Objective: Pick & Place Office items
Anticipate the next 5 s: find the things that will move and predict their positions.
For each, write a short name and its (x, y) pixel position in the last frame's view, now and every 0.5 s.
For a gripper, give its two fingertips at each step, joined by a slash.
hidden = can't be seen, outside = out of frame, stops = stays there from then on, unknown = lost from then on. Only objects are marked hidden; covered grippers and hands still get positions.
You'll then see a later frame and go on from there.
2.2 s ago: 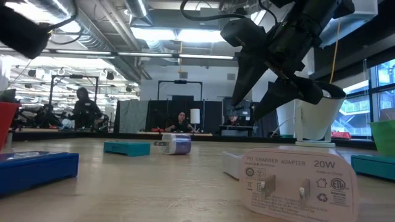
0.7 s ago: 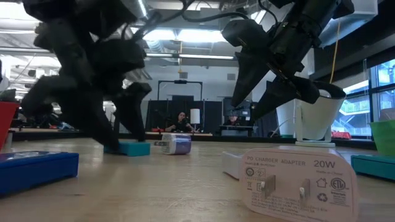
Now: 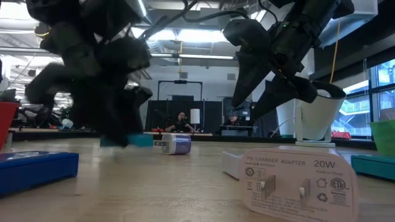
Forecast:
small teal box: (127, 140) (157, 53) hidden (104, 7) hidden hidden hidden hidden hidden hidden hidden
robot's left gripper: (142, 142)/(129, 144) outside outside (132, 2)/outside outside outside outside (5, 81)/outside (108, 66)/(108, 53) (107, 65)/(115, 49) (95, 61)/(107, 41)
robot's right gripper: (234, 106)/(252, 118) (232, 106)/(250, 117) (226, 106)/(244, 117) (226, 106)/(243, 117) (225, 107)/(241, 117) (224, 107)/(240, 116) (224, 107)/(241, 117) (224, 107)/(241, 117) (223, 105)/(240, 117) (202, 80)/(203, 88) (186, 100)/(181, 107)

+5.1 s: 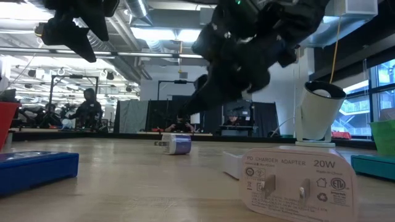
purple and white charger: (175, 144) (175, 144) (175, 128) (179, 89) hidden hidden hidden hidden hidden hidden hidden
robot's left gripper: (94, 61)/(106, 41) (98, 62)/(111, 43) (102, 62)/(114, 46) (105, 62)/(117, 46) (123, 53)/(137, 43) (133, 45)/(147, 38) (146, 47)/(158, 39) (146, 48)/(158, 40) (149, 44)/(162, 36) stops
robot's right gripper: (184, 113)/(179, 115) (179, 150)/(175, 147) (175, 148)/(174, 148) (176, 93)/(178, 96) outside outside (298, 39)/(304, 51) outside outside outside outside

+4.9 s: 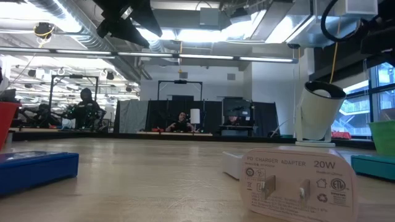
blue box: (33, 171) (33, 171) (33, 171) (33, 171) (33, 171) (70, 166) (115, 159) (160, 152) (163, 152) (164, 152) (167, 152)
robot's left gripper: (150, 45)/(162, 36) (156, 41)/(164, 20) (164, 43)/outside (24, 81)/(69, 7) (44, 133)/(93, 102) (30, 138)/(87, 96) (67, 150)/(104, 112) (162, 141)/(183, 125) (169, 119)/(180, 106) (162, 124)/(173, 115) (174, 133)/(186, 129)
robot's right gripper: outside outside outside (389, 75)/(391, 81) (378, 74)/(379, 79) (372, 73)/(374, 78) (364, 72)/(367, 76) (362, 70)/(366, 76) (360, 67)/(364, 75) (350, 69)/(357, 76) (348, 69)/(355, 77)

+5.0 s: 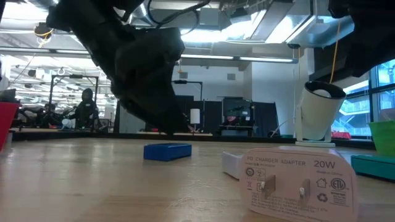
blue box: (167, 152) (167, 152) (168, 151) (171, 149) (171, 149) (168, 149) (163, 149) (156, 148) (184, 106) hidden hidden
robot's left gripper: (174, 133)/(186, 129) (166, 137)/(169, 139) (162, 153)/(171, 159) (158, 151)/(169, 157) (161, 152)/(188, 142) (168, 147)/(190, 143) (168, 152)/(185, 155) (173, 151)/(183, 152) (204, 107)/(212, 105) (217, 10)/outside outside
robot's right gripper: (348, 69)/(355, 77) (348, 69)/(355, 77) (348, 68)/(354, 76) (346, 66)/(353, 76) (346, 66)/(353, 76) (349, 66)/(355, 76) (348, 66)/(355, 76) (349, 66)/(355, 76) (349, 66)/(355, 76) (333, 62)/(341, 72) (312, 56)/(325, 67)

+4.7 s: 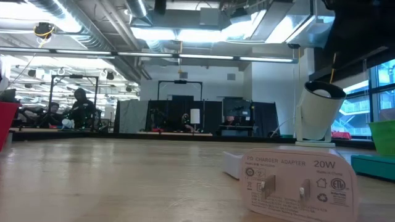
robot's left gripper: outside outside outside (62, 38)/(54, 18) outside outside outside outside (68, 56)/(50, 20) (135, 33)/(138, 10) (142, 17)/outside
robot's right gripper: (324, 59)/(334, 69) (307, 58)/(320, 68) (295, 62)/(312, 71) (282, 66)/(300, 74) (274, 66)/(293, 76) (272, 68)/(291, 77) (273, 69)/(291, 76) (279, 67)/(295, 80) (272, 56)/(269, 73) (287, 89)/(262, 104) (300, 117)/(261, 123)

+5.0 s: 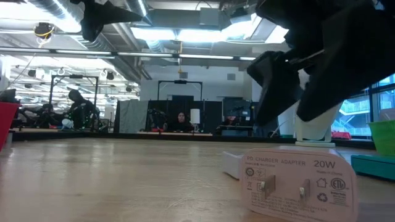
flat white box: (251, 168) (251, 168) (251, 169) (250, 143) (238, 69) (226, 18) (225, 26) (219, 46) (212, 70) (208, 69) (206, 67)
robot's left gripper: (142, 17)/outside (142, 17)/outside (142, 17)/outside (142, 17)/outside outside outside (167, 24)/outside (190, 65)/(199, 35) (194, 88)/(205, 59) (196, 82)/(205, 53) (200, 72)/(205, 52)
robot's right gripper: (300, 117)/(261, 123) (295, 151)/(253, 145) (303, 178)/(259, 169) (288, 175)/(265, 171) (232, 60)/(230, 67) outside/(225, 7) (216, 17)/(222, 24) (213, 56)/(219, 62) (211, 72)/(217, 74) (205, 68)/(211, 71) (204, 69)/(210, 72)

